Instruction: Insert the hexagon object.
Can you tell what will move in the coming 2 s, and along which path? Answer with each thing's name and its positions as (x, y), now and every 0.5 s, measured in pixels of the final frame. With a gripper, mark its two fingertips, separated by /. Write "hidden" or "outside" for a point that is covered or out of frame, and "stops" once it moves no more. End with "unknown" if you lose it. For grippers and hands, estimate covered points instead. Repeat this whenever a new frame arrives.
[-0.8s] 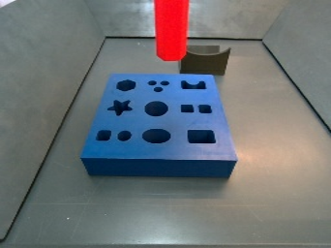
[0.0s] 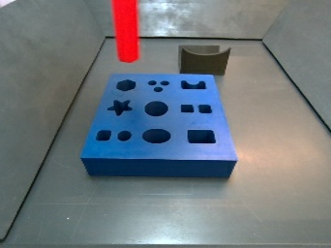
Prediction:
red hexagonal peg: (125, 16) (112, 28) (115, 38) (121, 50) (124, 68)
robot gripper: outside outside (101, 18)/(125, 22) (108, 32)/(131, 36) (112, 51)/(133, 56)

